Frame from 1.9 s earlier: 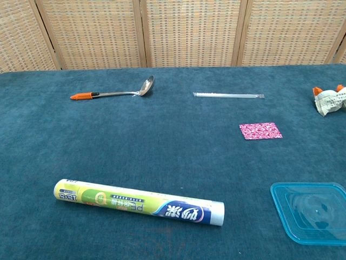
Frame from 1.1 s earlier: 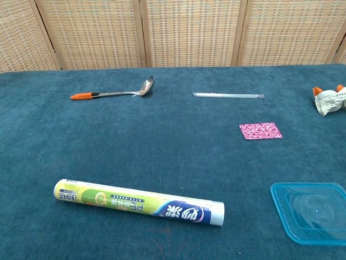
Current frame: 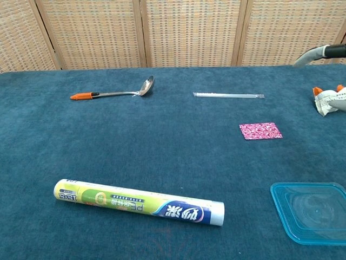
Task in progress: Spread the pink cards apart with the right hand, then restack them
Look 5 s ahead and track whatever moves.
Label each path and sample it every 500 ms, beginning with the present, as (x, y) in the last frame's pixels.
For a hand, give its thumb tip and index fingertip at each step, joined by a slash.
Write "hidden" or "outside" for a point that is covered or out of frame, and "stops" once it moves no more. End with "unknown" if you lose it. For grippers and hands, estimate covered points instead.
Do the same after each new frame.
pink patterned card: (261, 131) (261, 131) (261, 131) (261, 131) (261, 131) (261, 131) (261, 131) (261, 131) (263, 133) (261, 139) (260, 145)
right robot hand: (329, 103)/(294, 66) (282, 117)/(249, 88) (261, 131)/(231, 109) (271, 139)/(243, 120) (276, 143)/(249, 125) (278, 143)/(254, 127) (280, 143)/(256, 128) (284, 145)/(260, 130) (288, 149)/(264, 134) (289, 156)/(263, 140) (292, 164)/(263, 147)

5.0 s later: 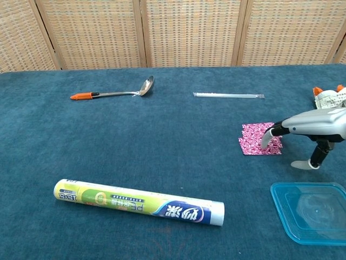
pink patterned card: (260, 146) (260, 146) (260, 147) (261, 151) (262, 157) stops
pink patterned card: (262, 139) (262, 139) (262, 139) (262, 139) (262, 139) (262, 139) (262, 139) (262, 139) (262, 139) (262, 140) (254, 141)
right robot hand: (292, 164)/(263, 147) (293, 165)/(263, 147) (293, 167)/(263, 149) (294, 171)/(264, 154) (296, 172)/(265, 155) (291, 159)/(260, 143) (289, 155)/(261, 141) (292, 154)/(264, 139) (291, 155)/(264, 141) (290, 156)/(264, 143) (283, 157)/(256, 143)

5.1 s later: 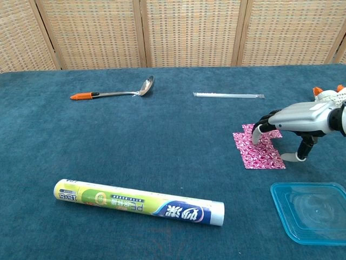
pink patterned card: (253, 141) (241, 141) (233, 141) (227, 142) (224, 142) stops
right robot hand: (282, 157)/(255, 144) (269, 155)/(243, 143) (258, 155)/(233, 143) (252, 157)/(227, 144) (245, 152)/(219, 140) (253, 133)/(231, 121) (275, 125)/(253, 106) (283, 130)/(263, 108) (277, 135)/(261, 115) (272, 138)/(258, 119) (273, 138)/(260, 120)

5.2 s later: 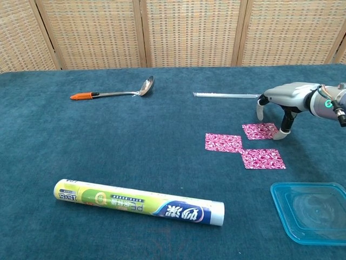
pink patterned card: (262, 131) (261, 131) (259, 130) (256, 129) (255, 129) (255, 129) (255, 129) (254, 129) (253, 128) stops
right robot hand: (274, 139)/(261, 120) (275, 139)/(261, 120) (273, 138)/(258, 119) (268, 135)/(254, 117) (267, 136)/(253, 118) (267, 137)/(253, 120) (267, 138)/(253, 121) (266, 137)/(251, 121) (264, 136)/(249, 120) stops

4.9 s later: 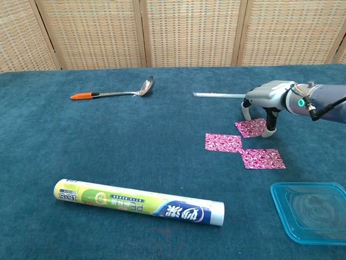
pink patterned card: (252, 128) (251, 127) (254, 125) (259, 125) (273, 131) (275, 144) (270, 149) (267, 152) (266, 152) (268, 155) (269, 159)
right robot hand: (263, 136)/(249, 120) (261, 134)/(248, 118) (264, 133)/(250, 116) (270, 132)/(256, 115) (285, 140)/(270, 121) (288, 152)/(275, 134) (283, 157)/(269, 139) (280, 159)/(266, 142) (280, 161)/(264, 142) (280, 159)/(261, 138) (267, 154)/(249, 133)

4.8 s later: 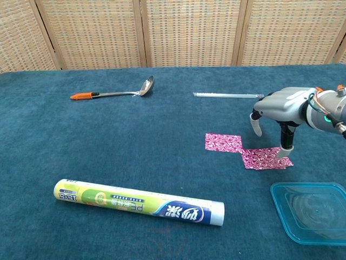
right robot hand: (278, 156)/(259, 135) (253, 152)/(237, 131) (238, 151)/(224, 130) (238, 150)/(224, 129) (237, 147)/(225, 126) (236, 145)/(223, 124) (236, 148)/(222, 128) (233, 141)/(219, 121) (237, 143)/(223, 123) (239, 148)/(226, 128) (238, 149)/(225, 129)

